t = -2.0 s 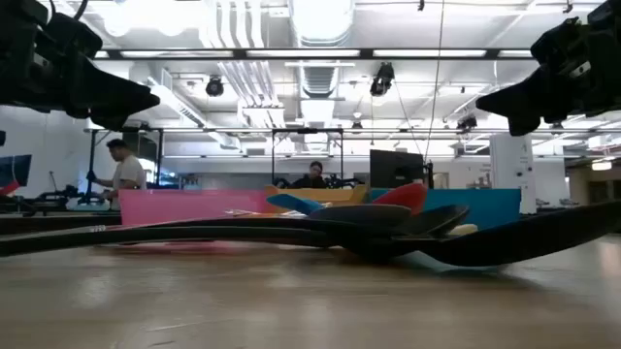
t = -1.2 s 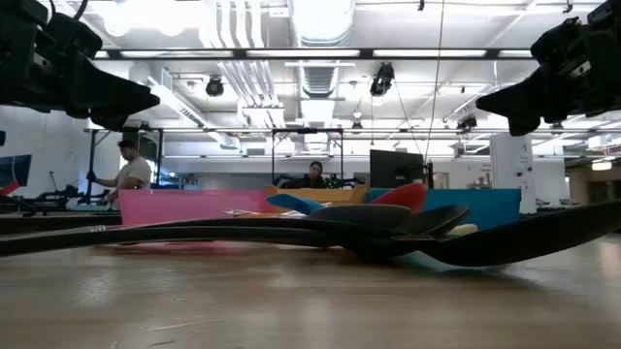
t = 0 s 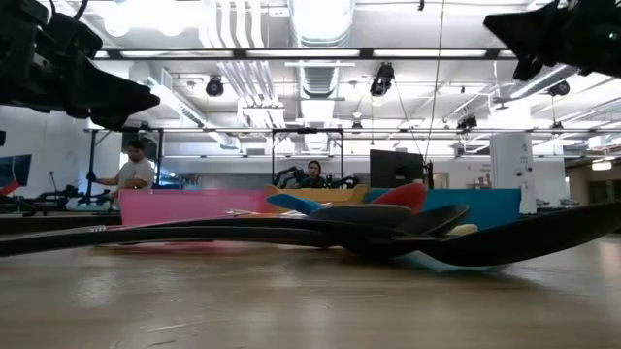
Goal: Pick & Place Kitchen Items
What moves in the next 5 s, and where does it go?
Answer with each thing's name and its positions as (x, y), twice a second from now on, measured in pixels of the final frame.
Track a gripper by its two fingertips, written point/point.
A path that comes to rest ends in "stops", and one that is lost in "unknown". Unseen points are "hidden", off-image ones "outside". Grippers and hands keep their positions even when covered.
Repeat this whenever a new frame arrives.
brown wooden spatula: hidden hidden hidden hidden hidden hidden hidden hidden hidden (461, 203) (434, 152)
robot's right gripper: (483, 20)/(483, 20) outside outside (464, 18)/(464, 18) (499, 107)/(498, 107) (507, 150)/(476, 148) (526, 215)/(494, 208) (518, 250)/(497, 243) (502, 248)/(497, 246) (517, 194)/(517, 194) (449, 90)/(448, 90)

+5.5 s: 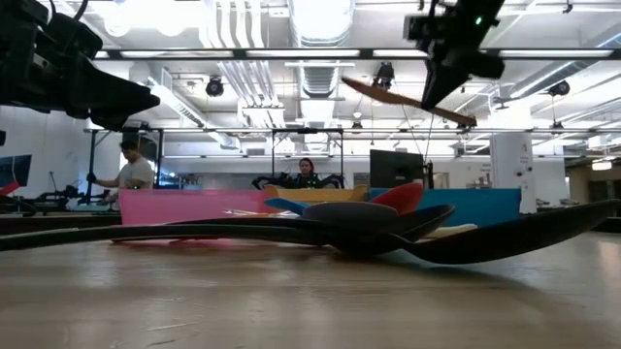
robot's right gripper: (426, 110)/(426, 110) (440, 150)/(440, 149) (450, 196)/(450, 196) (447, 220)/(447, 220) (447, 221)/(447, 221) (441, 205)/(443, 203) (427, 113)/(428, 117) (423, 30)/(422, 33) (401, 18)/(397, 23) (381, 103)/(373, 111) (366, 147)/(355, 157)

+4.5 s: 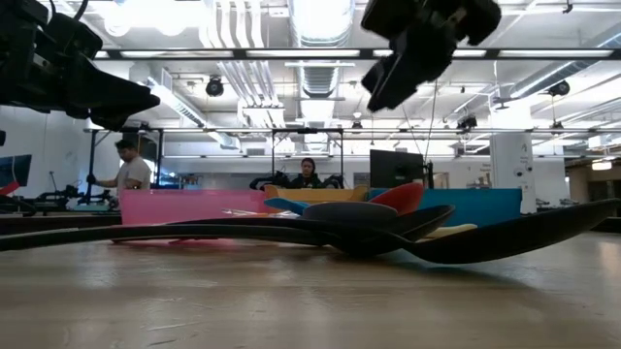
orange-handled metal utensil: (289, 217) (289, 217) (289, 217) (289, 217) (289, 217) (289, 217) (289, 217) (285, 215) (286, 149) (290, 108) (293, 76)
robot's right gripper: (381, 103)/(373, 111) (366, 147)/(355, 157) (354, 174)/(344, 181) (352, 194)/(345, 197) (351, 192)/(344, 196) (346, 205)/(338, 208) (348, 221)/(344, 222) (348, 213)/(345, 214) (353, 155)/(350, 158) (350, 84)/(348, 87) (330, 98)/(331, 100)

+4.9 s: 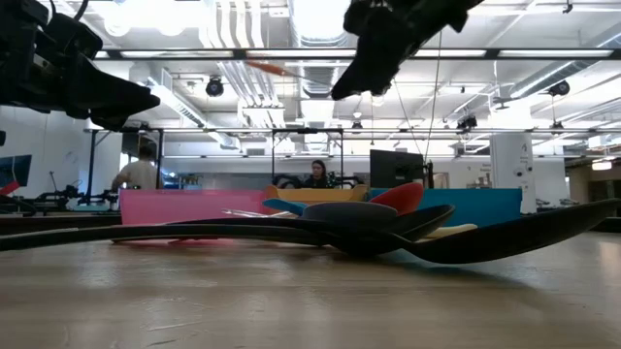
robot's right gripper: (335, 93)/(335, 96) (331, 137)/(333, 139) (341, 178)/(343, 179) (336, 194)/(339, 195) (339, 209)/(342, 210) (336, 198)/(344, 201) (319, 144)/(325, 148) (376, 41)/(376, 42) outside outside (487, 36)/(487, 36)

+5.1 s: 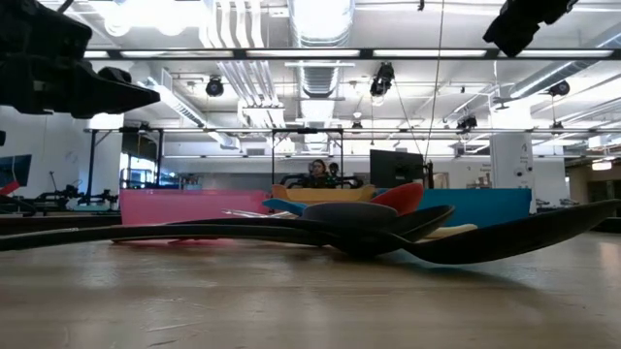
long grey-green utensil: (105, 231) (105, 231) (105, 231) (105, 231) (105, 231) (105, 231) (105, 231) (105, 231) (107, 202) (109, 167) (112, 132)
robot's left gripper: (158, 110)/(148, 111) (158, 102)/(149, 95) (148, 67)/(143, 61) (108, 19)/(106, 17) (51, 91)/(24, 71) (38, 168)/(23, 163) (57, 209)/(50, 214) (68, 236)/(61, 244) (75, 244)/(73, 248) (73, 225)/(71, 227) (142, 130)/(142, 129)
robot's right gripper: (487, 39)/(487, 39) (507, 28)/(507, 28) stops

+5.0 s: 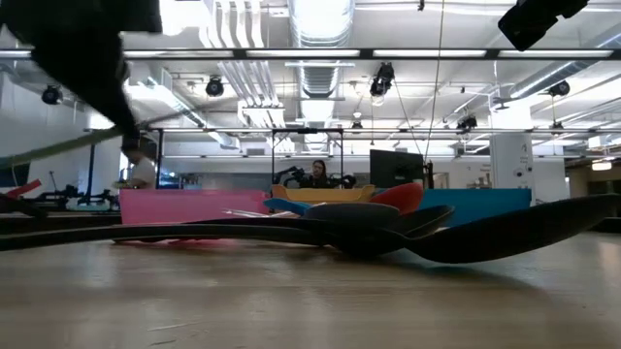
long grey-green utensil: (112, 132) (219, 45) (286, 44) (312, 40) (338, 36) (344, 33) (346, 33) (360, 40) (389, 75) (412, 117) (431, 162)
robot's left gripper: (142, 130)/(142, 129) (245, 30)/(246, 29) (302, 17)/(302, 14) (318, 0)/outside (350, 11)/(352, 8) (352, 7)/(353, 4) (352, 11)/(353, 7) (347, 28)/(352, 19) (313, 76)/(321, 70) (289, 69)/(298, 64) (231, 59)/(237, 48)
robot's right gripper: (506, 29)/(506, 29) (484, 13)/(484, 13) (447, 5)/(447, 5) (409, 21)/(409, 21) (382, 49)/(381, 49) (362, 32)/(353, 45) (330, 38)/(326, 48) (347, 28)/(345, 32) (395, 104)/(396, 105) (427, 140)/(427, 140) (448, 183)/(448, 182)

